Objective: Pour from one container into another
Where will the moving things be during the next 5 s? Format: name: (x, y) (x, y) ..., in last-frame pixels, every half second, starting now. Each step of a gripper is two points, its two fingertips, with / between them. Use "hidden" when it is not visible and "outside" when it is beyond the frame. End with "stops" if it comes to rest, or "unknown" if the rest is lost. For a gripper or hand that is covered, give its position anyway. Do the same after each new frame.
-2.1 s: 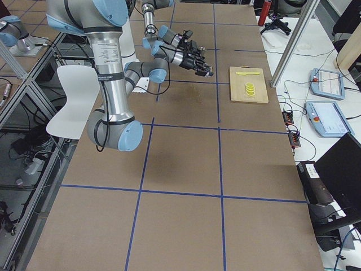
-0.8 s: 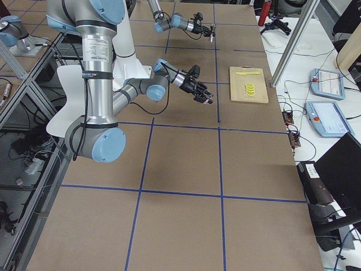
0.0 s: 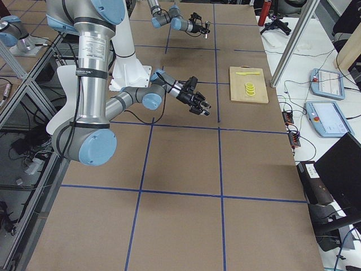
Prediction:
clear glass cup: (205, 108) (202, 111) (200, 113) (200, 113) (200, 113) (198, 113) (196, 113) (192, 118) (189, 122) (186, 125) (185, 127)
metal jigger: (207, 30) (204, 33) (202, 36) stops
robot's left gripper: (209, 31)/(211, 32) (207, 33)/(208, 35) (204, 37)/(206, 38) (204, 38)/(205, 39) (202, 37)/(206, 41) (200, 35)/(206, 41) (193, 36)/(199, 42) (187, 37)/(193, 44) (187, 34)/(193, 41) (191, 27)/(195, 35) (194, 22)/(197, 31)
robot's right gripper: (210, 108)/(209, 114) (207, 114)/(206, 120) (206, 114)/(204, 120) (205, 113)/(204, 120) (205, 113)/(203, 120) (204, 113)/(202, 119) (202, 113)/(200, 119) (199, 119)/(197, 125) (195, 122)/(193, 129) (191, 126)/(190, 132) (189, 128)/(188, 134)

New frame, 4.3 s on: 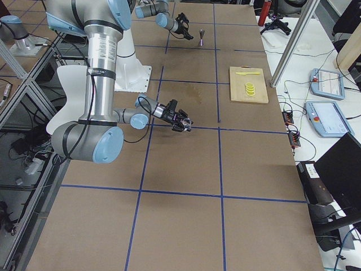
robot's left gripper: (189, 30)/(194, 38) (193, 23)/(196, 32) (196, 18)/(199, 27) (198, 14)/(201, 23) (199, 13)/(202, 23) (200, 13)/(202, 22) (203, 8)/(203, 19) (209, 6)/(207, 17) outside/(218, 8) outside/(222, 1) outside
robot's right gripper: (192, 125)/(190, 131) (190, 128)/(188, 134) (189, 128)/(187, 135) (187, 123)/(184, 134) (183, 123)/(180, 134) (175, 123)/(172, 134) (165, 117)/(162, 129) (169, 111)/(167, 124) (176, 114)/(177, 129) (182, 129)/(187, 144) (180, 151)/(185, 168)

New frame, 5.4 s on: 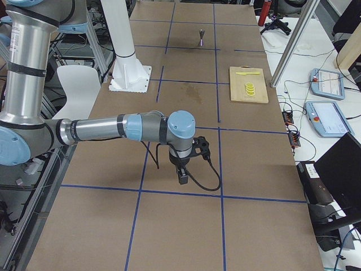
robot's right gripper: (174, 166)/(178, 185) (174, 170)/(176, 191) (173, 176)/(174, 197) (184, 174)/(183, 195) (188, 174)/(187, 195) (192, 173)/(192, 194) (199, 172)/(199, 193) stops

